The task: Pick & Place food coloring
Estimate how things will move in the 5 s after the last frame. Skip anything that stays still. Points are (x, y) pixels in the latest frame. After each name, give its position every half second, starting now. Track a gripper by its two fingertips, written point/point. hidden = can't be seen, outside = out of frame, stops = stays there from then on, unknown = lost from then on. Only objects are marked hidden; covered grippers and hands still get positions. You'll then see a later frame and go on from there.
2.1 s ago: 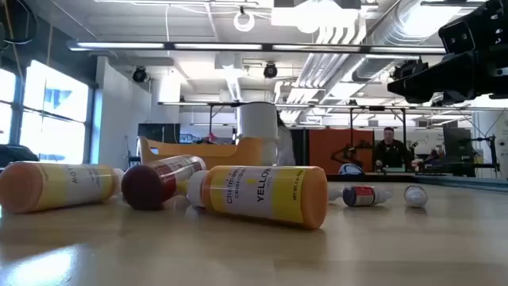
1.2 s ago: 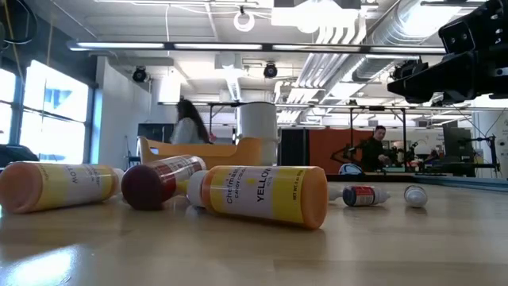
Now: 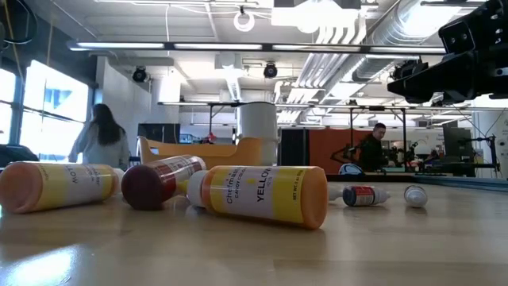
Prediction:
robot's left gripper: outside outside outside outside outside (122, 23)/(117, 15) outside (121, 12)/outside (118, 106)/(115, 100) (115, 166)/(114, 162) (109, 189)/(106, 189)
robot's right gripper: (404, 85)/(388, 87) (404, 85)/(389, 87) (404, 85)/(388, 87) (404, 85)/(389, 87) (404, 85)/(388, 87) (404, 85)/(388, 87) (404, 85)/(388, 87) (404, 85)/(388, 87) (403, 84)/(388, 86) (402, 72)/(387, 77) (402, 72)/(387, 76)

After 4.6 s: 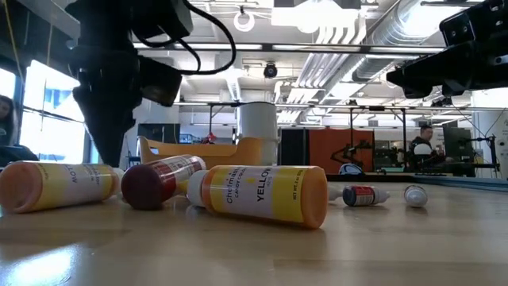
green-tipped food coloring bottle: hidden hidden hidden hidden (214, 95) (208, 136) (231, 139) (246, 143) stops
robot's left gripper: (113, 172)/(111, 168) (110, 189)/(107, 188) (134, 173)/(132, 174) (221, 29)/(223, 25) (226, 79)/(231, 75) (219, 126)/(224, 124) (240, 127)/(246, 126) (258, 136)/(265, 135) (259, 136)/(268, 135) (258, 135)/(269, 136) (243, 111)/(253, 112)

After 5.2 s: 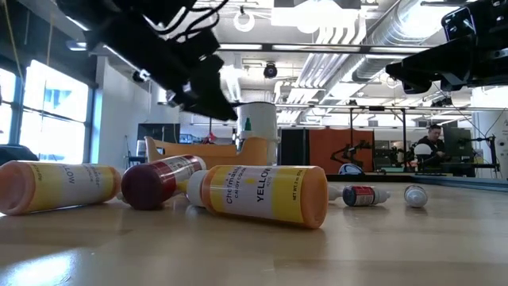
robot's left gripper: (225, 121)/(234, 121) (228, 148)/(228, 148) (236, 155)/(236, 155) (245, 167)/(245, 167) (246, 163)/(246, 163) (243, 161)/(243, 161) (240, 160)/(240, 160) (242, 161)/(242, 161) (236, 101)/(236, 101) (166, 55)/(166, 55) (162, 53)/(162, 53)
robot's right gripper: (401, 64)/(386, 68) (401, 64)/(386, 69) (401, 64)/(386, 69) (401, 64)/(386, 69) (401, 64)/(386, 69) (401, 64)/(386, 69) (401, 64)/(386, 69) (401, 64)/(386, 69) (405, 51)/(389, 57) (407, 10)/(391, 21) (373, 31)/(370, 40)

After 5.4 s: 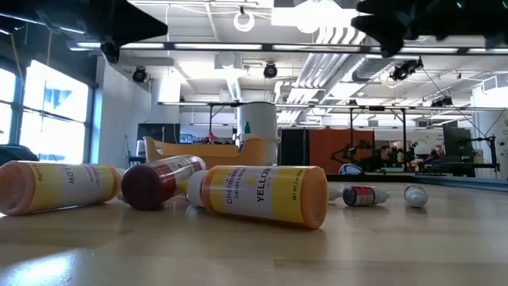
orange food coloring bottle: hidden hidden hidden hidden (312, 180) (308, 179) (316, 179) (314, 180) (314, 180) (289, 142) (265, 104)
robot's right gripper: (351, 10)/(344, 22) (299, 111)/(295, 114) (273, 176)/(269, 170) (330, 201)/(320, 194) (314, 180)/(305, 176) (274, 164)/(270, 163) (309, 198)/(301, 195) (279, 186)/(271, 182) (277, 185)/(270, 183) (276, 175)/(272, 176) (226, 76)/(226, 80)

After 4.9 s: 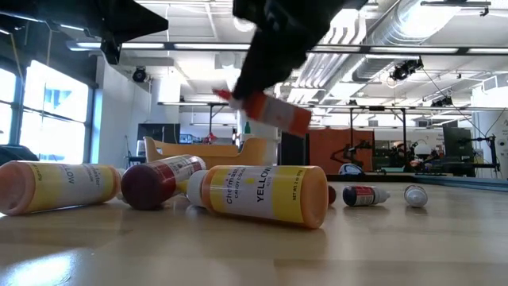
orange food coloring bottle: (269, 111) (250, 73) (261, 60) (272, 87) (322, 117) (332, 160) (309, 153) (266, 105) (232, 66) (220, 49) (221, 44)
robot's left gripper: (168, 22)/(168, 22) (166, 14)/(166, 14) (170, 10)/(168, 5) (205, 27)/(206, 13) (209, 27)/(211, 14) (209, 27)/(211, 14) (209, 28)/(211, 14) (204, 56)/(206, 44) (208, 61)/(209, 49) (211, 50)/(211, 37) (213, 38)/(211, 22)
robot's right gripper: (233, 93)/(232, 97) (222, 48)/(223, 52) (248, 26)/(247, 36) (254, 55)/(251, 64) (310, 85)/(307, 91) (313, 132)/(312, 134) (294, 126)/(291, 129) (253, 63)/(247, 71) (215, 25)/(211, 36) (205, 8)/(201, 19) (205, 6)/(201, 18)

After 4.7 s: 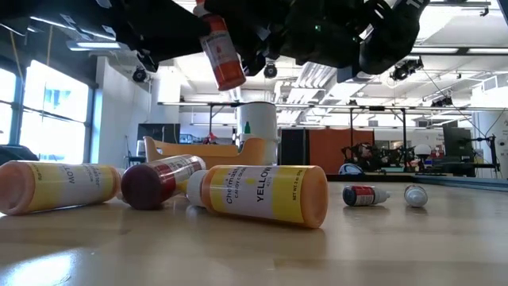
orange food coloring bottle: (220, 46) (222, 43) (223, 50) (223, 54) (222, 53) (218, 61) (211, 78) (217, 101) (227, 127) (235, 147) (238, 146)
robot's left gripper: (213, 43)/(212, 29) (213, 37)/(211, 21) (222, 37)/(221, 27) (223, 42)/(224, 21) (222, 41)/(223, 30) (221, 47)/(221, 36) (212, 71)/(215, 63) (228, 99)/(235, 95) (235, 139)/(242, 138) (236, 147)/(245, 148) (241, 144)/(250, 144)
robot's right gripper: (205, 6)/(201, 18) (205, 7)/(201, 18) (207, 6)/(202, 18) (204, 13)/(201, 23) (204, 11)/(201, 22) (205, 16)/(200, 34) (225, 50)/(220, 65) (303, 99)/(296, 108) (308, 121)/(302, 127) (304, 115)/(298, 122) (303, 115)/(297, 121)

